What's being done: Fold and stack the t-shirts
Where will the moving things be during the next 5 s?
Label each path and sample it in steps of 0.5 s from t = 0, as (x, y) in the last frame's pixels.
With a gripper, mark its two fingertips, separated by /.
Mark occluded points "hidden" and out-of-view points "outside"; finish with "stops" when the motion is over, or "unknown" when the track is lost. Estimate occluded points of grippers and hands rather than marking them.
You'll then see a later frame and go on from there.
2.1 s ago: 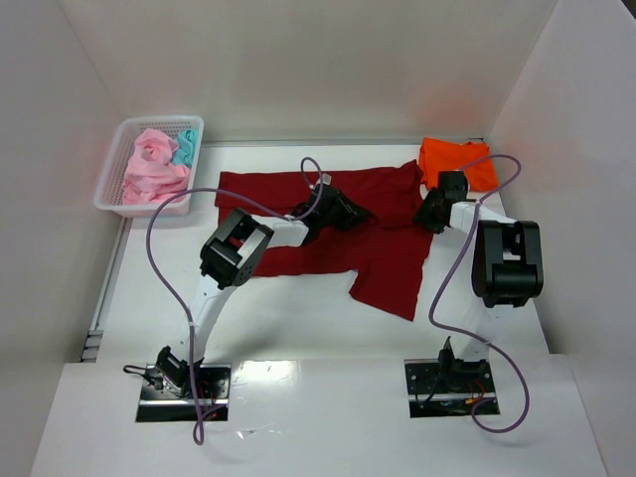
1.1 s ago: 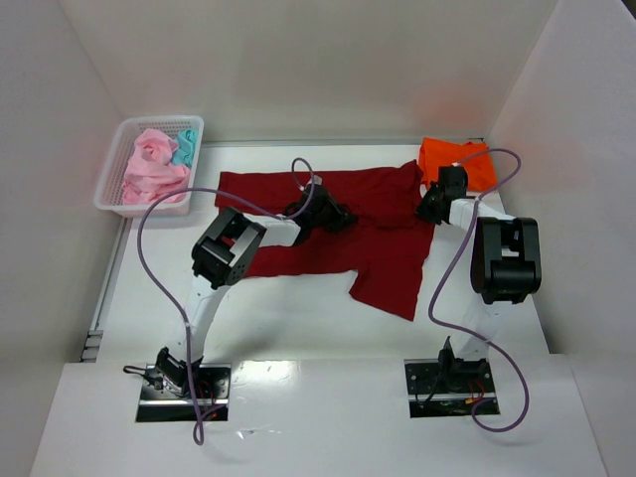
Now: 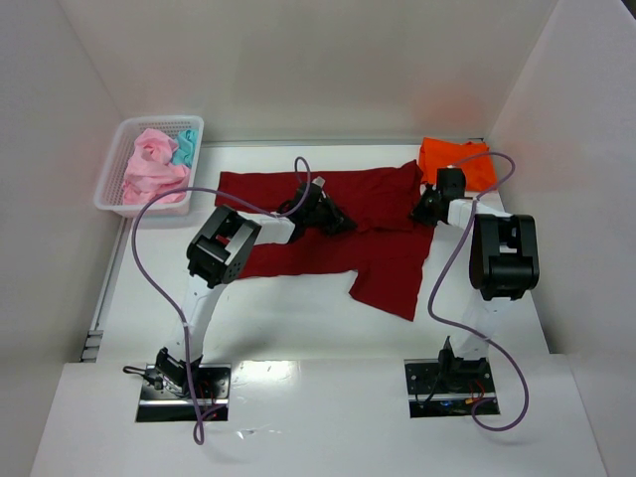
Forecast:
left gripper: (358, 225)/(355, 229) (358, 222)/(355, 226) (354, 213)/(346, 220) (347, 192)/(326, 204) (280, 154)/(249, 172) (272, 167)/(242, 178) (268, 173)/(240, 181) (268, 173)/(240, 181) (269, 176)/(241, 182) (272, 182)/(243, 184) (270, 184)/(242, 185)
right gripper: (409, 215)/(413, 219) (411, 212)/(415, 216) (415, 205)/(424, 213) (414, 190)/(430, 203) (407, 178)/(422, 190) (399, 166)/(415, 177) (402, 183)/(414, 190) (402, 176)/(419, 186) (396, 170)/(418, 181) (380, 169)/(406, 177) (378, 178)/(404, 185)

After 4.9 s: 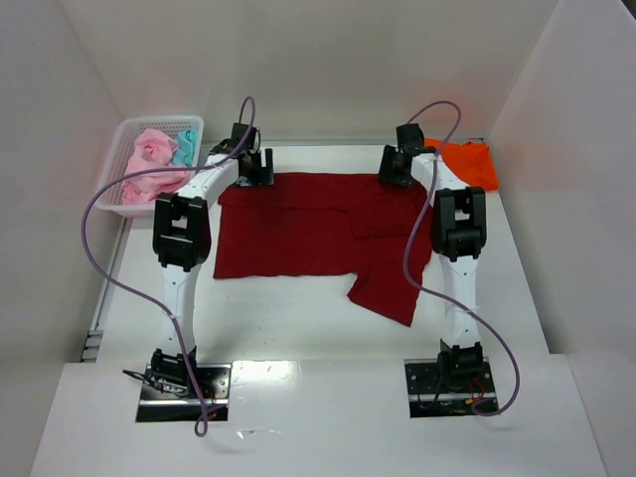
left gripper: (270, 183)/(242, 185) (269, 180)/(241, 181) (267, 174)/(240, 177) (254, 156)/(221, 158) (252, 221)/(210, 228) (240, 246)/(201, 262) (234, 251)/(198, 274) (232, 256)/(200, 280) (228, 262)/(208, 278) (225, 266)/(216, 275) (225, 267)/(219, 274)
right gripper: (380, 179)/(405, 186) (374, 174)/(401, 181) (370, 169)/(397, 176) (374, 150)/(408, 160) (397, 216)/(433, 240) (399, 246)/(435, 276) (400, 258)/(434, 291) (401, 264)/(433, 300) (402, 265)/(433, 302) (404, 268)/(435, 305) (403, 273)/(431, 307)

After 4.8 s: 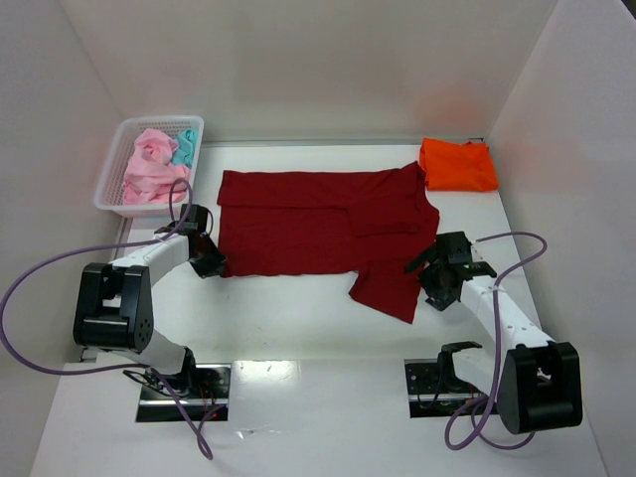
dark red t-shirt: (333, 231) (333, 231) (333, 230) (333, 228) (331, 221) (329, 210) (329, 204) stops
left gripper: (225, 267)/(219, 274) (225, 267)/(219, 274) (225, 264)/(219, 271) (222, 257)/(216, 263) (220, 236)/(214, 243) (223, 208)/(218, 215) (223, 190)/(218, 197) (223, 184)/(214, 192) (223, 181)/(211, 190) (223, 177)/(207, 187) (267, 179)/(238, 184)
right gripper: (404, 270)/(435, 308) (400, 276)/(425, 306) (404, 278)/(417, 294) (409, 270)/(414, 278) (416, 243)/(420, 250) (418, 208)/(422, 215) (415, 186)/(419, 192) (412, 180)/(417, 187) (409, 176)/(415, 183) (406, 172)/(412, 180) (404, 161)/(425, 179)

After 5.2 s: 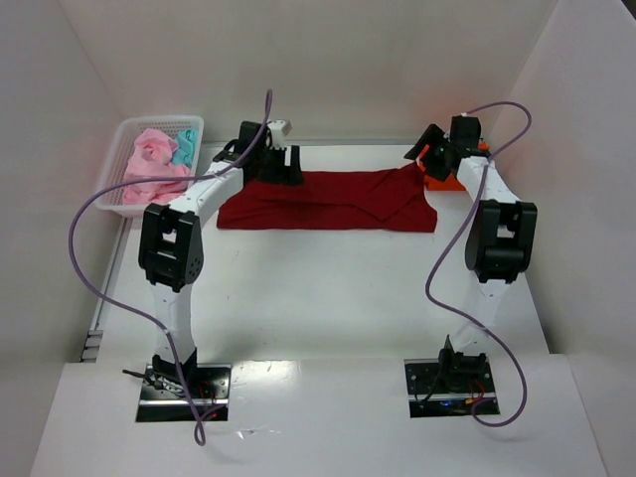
left gripper: (299, 183)/(268, 181) (309, 199)/(281, 195) (302, 206)/(275, 201) (300, 206)/(274, 201) (297, 207)/(271, 202) (295, 211)/(269, 207) (294, 212)/(268, 208) (313, 196)/(286, 191) (346, 186)/(321, 180) (359, 192)/(337, 183) (349, 189)/(326, 181)
right gripper: (405, 157)/(432, 178) (382, 199)/(409, 217) (377, 204)/(399, 220) (381, 204)/(391, 213) (379, 176)/(385, 181) (372, 172)/(379, 177) (366, 152)/(385, 164) (387, 160)/(413, 178) (407, 176)/(432, 195) stops

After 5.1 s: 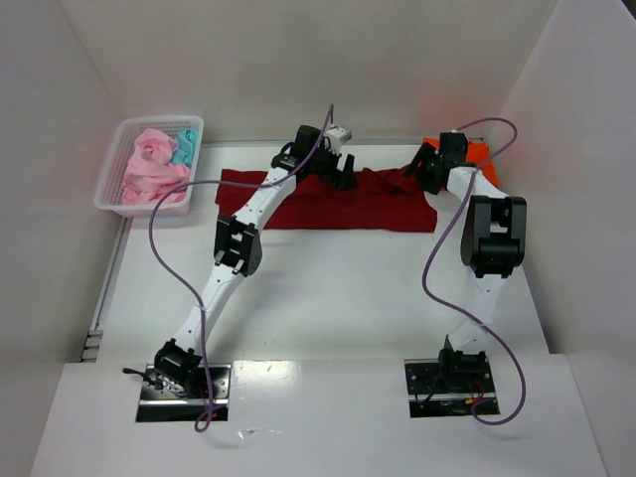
left gripper: (347, 189)/(324, 181) (356, 199)/(334, 189) (355, 202)/(333, 192) (352, 202)/(331, 193) (350, 204)/(330, 194) (350, 200)/(329, 191) (358, 189)/(334, 181) (359, 187)/(335, 179) (357, 189)/(335, 184) (357, 190)/(335, 186) (355, 186)/(332, 181)
right gripper: (404, 174)/(428, 192) (402, 178)/(425, 196) (395, 187)/(415, 199) (396, 182)/(408, 191) (399, 169)/(407, 177) (392, 156)/(411, 171) (396, 167)/(418, 183) (402, 188)/(421, 199) (408, 195)/(419, 203) (413, 202)/(419, 207) (419, 199)/(425, 204)

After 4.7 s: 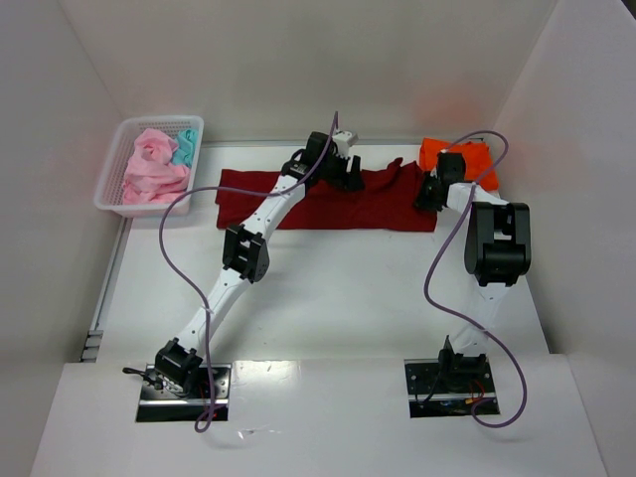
left gripper: (358, 190)/(336, 186) (353, 183)/(330, 177) (308, 145)/(276, 138) (274, 190)/(238, 188) (263, 199)/(232, 203) (260, 199)/(235, 207) (257, 195)/(234, 202) (248, 196)/(238, 200) (244, 194)/(238, 197) stops
right gripper: (414, 204)/(420, 209) (422, 195)/(428, 200) (415, 185)/(429, 193) (411, 189)/(428, 198) (413, 201)/(427, 208) (412, 214)/(424, 220) (413, 218)/(421, 223) (414, 219)/(420, 223) (418, 219)/(424, 223) (423, 219)/(429, 223) (435, 223)/(441, 227)

